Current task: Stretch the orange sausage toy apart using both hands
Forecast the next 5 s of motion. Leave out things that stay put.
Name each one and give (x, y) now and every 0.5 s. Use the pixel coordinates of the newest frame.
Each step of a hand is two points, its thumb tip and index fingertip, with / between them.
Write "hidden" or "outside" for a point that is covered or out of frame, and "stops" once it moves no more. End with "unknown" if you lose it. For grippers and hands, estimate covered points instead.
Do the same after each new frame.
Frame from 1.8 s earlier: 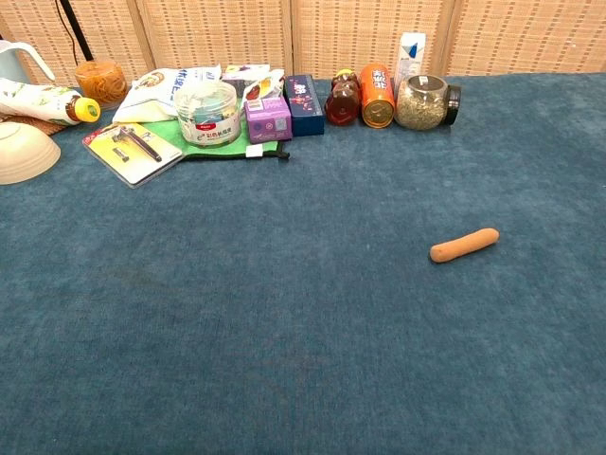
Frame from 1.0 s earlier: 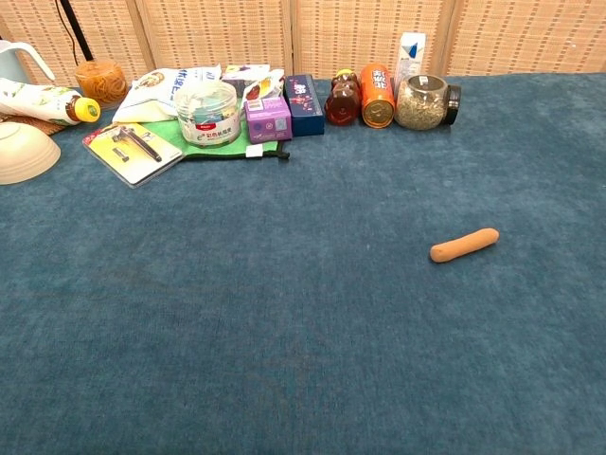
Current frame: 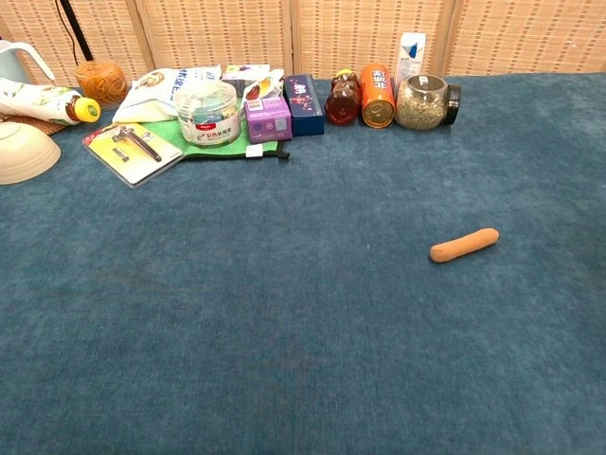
orange sausage toy: (464, 246) (464, 246) (464, 246) (464, 246) (464, 246) (464, 246) (464, 246) (464, 243) (463, 237) (458, 217) (441, 191)
right robot hand: outside (551, 144)/(531, 117) (534, 178)/(516, 153) (514, 217)/(496, 193) (498, 241)/(480, 217) (490, 247)/(473, 224) (485, 250)/(472, 229) (482, 245)/(472, 230) (479, 237)/(472, 225) (475, 220)/(468, 206) (459, 198)/(453, 183)

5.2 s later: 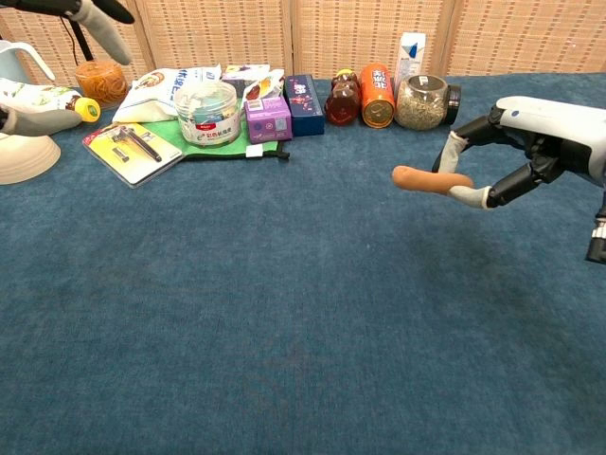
orange sausage toy: (432, 181) (388, 171) (362, 159) (348, 156) (338, 158) (334, 161) (336, 161) (338, 160) (340, 157) (343, 154) (343, 143)
left robot hand: (79, 117)/(128, 62) (178, 143)/(228, 88) (231, 144)/(279, 95) (263, 148)/(310, 104) (281, 158)/(322, 121) (291, 166)/(324, 136) (303, 165)/(324, 141) (305, 160)/(321, 140) (304, 152)/(320, 136) (305, 144)/(320, 130) (299, 125)/(312, 113)
right robot hand: (451, 191)/(444, 175) (407, 184)/(403, 167) (382, 176)/(380, 158) (368, 173)/(367, 156) (360, 174)/(358, 157) (356, 177)/(355, 160) (358, 177)/(356, 160) (362, 176)/(360, 159) (367, 174)/(365, 158) (370, 174)/(369, 158) (378, 169)/(377, 153)

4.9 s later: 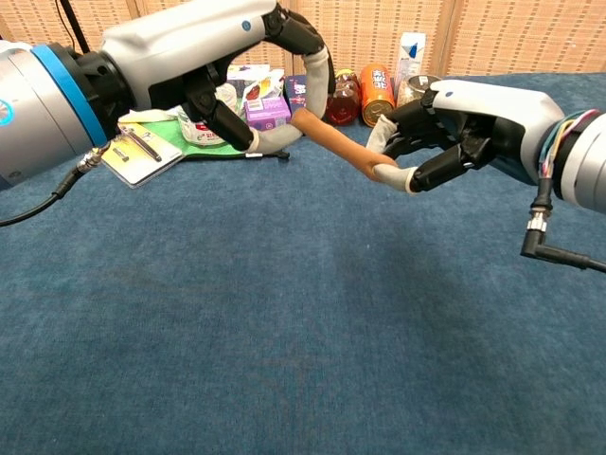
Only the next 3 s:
orange sausage toy: (342, 146) (347, 131) (343, 114) (322, 90) (287, 73) (212, 70) (127, 66)
left robot hand: (302, 130)/(314, 118) (289, 107)/(303, 96) (274, 66)/(289, 59) (229, 28)/(241, 16) (186, 3)/(193, 0) (108, 3)/(118, 1) (56, 17)/(66, 7)
right robot hand: (374, 171)/(373, 155) (395, 164)/(392, 149) (415, 168)/(410, 156) (449, 167)/(442, 156) (477, 158)/(470, 149) (488, 158)/(479, 150) (489, 159)/(480, 151)

